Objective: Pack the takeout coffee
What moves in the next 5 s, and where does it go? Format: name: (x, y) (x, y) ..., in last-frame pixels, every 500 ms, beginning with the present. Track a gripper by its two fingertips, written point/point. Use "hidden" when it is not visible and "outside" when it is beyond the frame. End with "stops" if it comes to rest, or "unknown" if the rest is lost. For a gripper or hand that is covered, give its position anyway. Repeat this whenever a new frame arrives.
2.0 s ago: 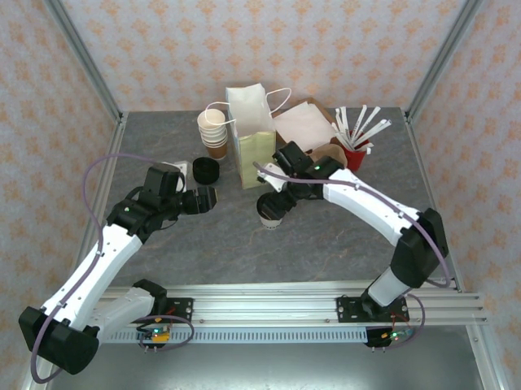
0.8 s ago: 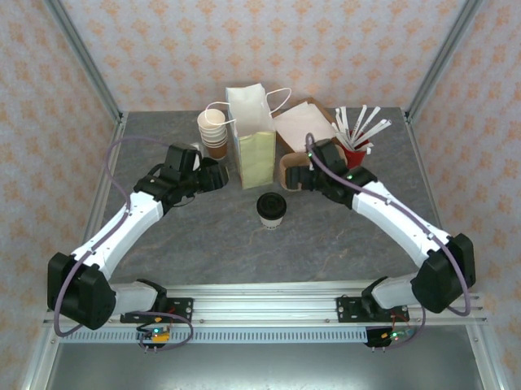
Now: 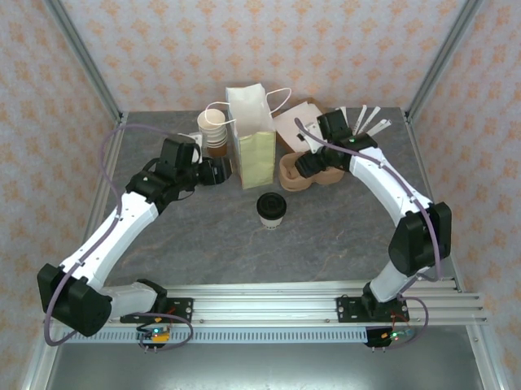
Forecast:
white coffee cup with black lid: (271, 210) (271, 210) (271, 210) (271, 210) (267, 212) (248, 214) (231, 216) (218, 218) stops
paper bag with handles: (252, 136) (252, 136) (252, 136) (252, 136) (252, 136) (252, 136) (252, 136) (252, 136) (252, 136) (252, 139) (253, 149)
robot's left gripper: (206, 168)/(227, 166) (214, 153)/(233, 151) (211, 165)/(231, 164) (207, 168)/(227, 167) (203, 168)/(224, 167) (196, 168)/(217, 168) (174, 172)/(195, 168) (196, 154)/(215, 152) (227, 126)/(238, 124) (233, 127)/(235, 127) (238, 148)/(238, 148)
robot's right gripper: (302, 167)/(319, 156) (316, 157)/(328, 143) (288, 185)/(301, 178) (275, 191)/(291, 197) (268, 203)/(283, 208) (253, 211)/(268, 215) (219, 215)/(234, 217) (237, 189)/(256, 191) (275, 172)/(294, 176) (292, 166)/(312, 171) (317, 150)/(339, 155)

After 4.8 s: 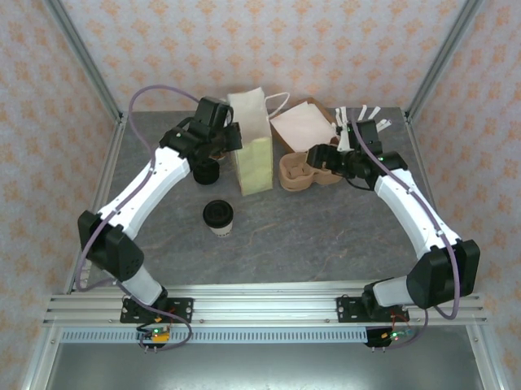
paper bag with handles: (252, 142) (256, 158) (260, 174) stops
robot's left gripper: (235, 136)/(235, 136) (238, 163)/(238, 163) (239, 170)/(239, 170) stops
robot's right gripper: (310, 158)/(331, 164) (317, 153)/(339, 152) (311, 158)/(330, 156) (306, 164)/(321, 163) (307, 162)/(322, 161) (308, 164)/(320, 162) (308, 164)/(320, 162) (309, 162)/(320, 160) stops

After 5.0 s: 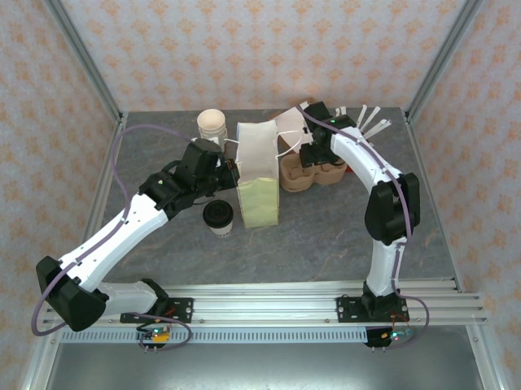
brown pulp cup carrier: (313, 166) (313, 166) (313, 167) (313, 167) (313, 167) (313, 167) (313, 167) (313, 167) (314, 168) (316, 174) (317, 186)
stack of brown pulp cup carriers: (313, 170) (313, 170) (313, 170) (313, 170) (313, 170) (313, 170) (313, 170) (313, 170) (313, 170) (314, 175) (315, 185)
robot's left gripper: (235, 171)/(236, 171) (235, 171)/(235, 171) (234, 171)/(235, 171) (234, 172)/(234, 172) (234, 172)/(234, 172) (232, 171)/(233, 171) (224, 172)/(224, 171) stops
robot's right gripper: (308, 163)/(324, 159) (309, 167)/(321, 164) (310, 166)/(320, 164) (309, 166)/(319, 164) (310, 164)/(318, 163) (308, 164)/(322, 160) (311, 168)/(321, 157) (315, 171)/(331, 161) (315, 174)/(331, 165) (316, 188)/(332, 181) (311, 189)/(327, 183)

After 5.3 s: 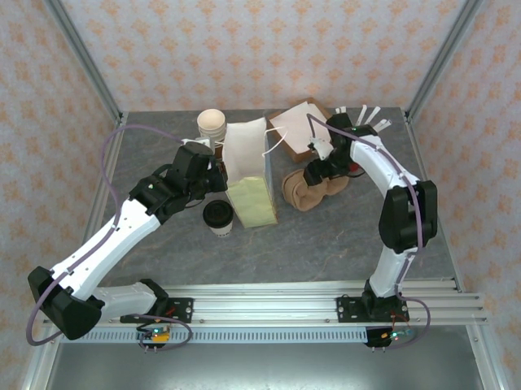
brown pulp cup carrier: (317, 186) (313, 179) (310, 173) stops
stack of brown pulp cup carriers: (313, 184) (309, 178) (305, 172) stops
robot's right gripper: (309, 182)/(325, 177) (300, 162)/(316, 158) (299, 160)/(315, 157) (318, 178)/(333, 182) (318, 166)/(326, 177) (317, 167)/(324, 178) (316, 166)/(323, 177) stops

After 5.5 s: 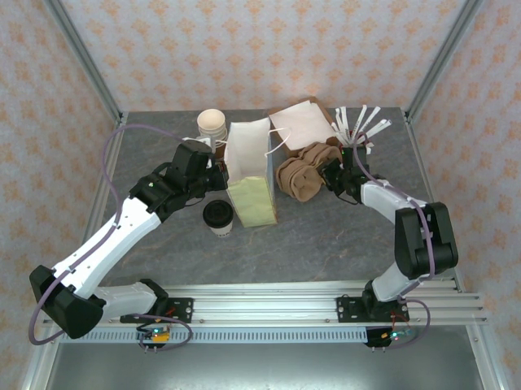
paper bag with handles: (252, 172) (252, 172) (259, 177) (268, 183) (271, 187) (268, 188) (264, 189) (266, 190) (267, 191) stops
brown pulp cup carrier: (314, 172) (323, 178) (335, 165) (348, 147) (328, 134) (298, 134) (274, 139) (267, 146) (266, 152) (268, 155) (271, 158)
robot's left gripper: (224, 171)/(224, 171) (224, 171)/(225, 171) (234, 176)/(235, 175) (251, 185)/(252, 184) (256, 191)/(263, 190) (235, 183)/(253, 181) (216, 177)/(241, 174) (201, 169)/(226, 167) (210, 147)/(235, 148) (223, 138)/(244, 143) (232, 141)/(249, 144)
robot's right gripper: (319, 170)/(323, 176) (325, 174)/(330, 180) (338, 172)/(344, 176) (350, 146)/(358, 149) (333, 128)/(341, 129) (286, 134)/(295, 132) (269, 139)/(277, 137) (262, 142)/(270, 141) (263, 148)/(271, 147) (266, 153)/(274, 152) (269, 154)/(277, 153)

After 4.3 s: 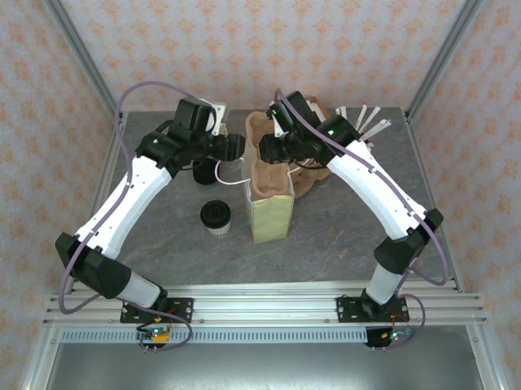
brown pulp cup carrier: (266, 154) (271, 157) (272, 160) (273, 165) (273, 167) (273, 168) (272, 169) (271, 169) (272, 168) (271, 173) (272, 175)
robot's left gripper: (218, 140)/(241, 144) (228, 140)/(246, 143) (230, 140)/(245, 142) (231, 141)/(246, 143) (232, 141)/(247, 143) (232, 141)/(247, 143) (232, 141)/(247, 142) (230, 137)/(246, 139) stops
robot's right gripper: (265, 152)/(273, 151) (269, 154)/(277, 153) (269, 158)/(277, 157) (272, 163)/(280, 162) (268, 168)/(276, 166) (270, 169)/(278, 167) (270, 170)/(278, 168) (269, 171)/(277, 169) (269, 167)/(277, 165) (268, 173)/(276, 170) (269, 176)/(277, 173)

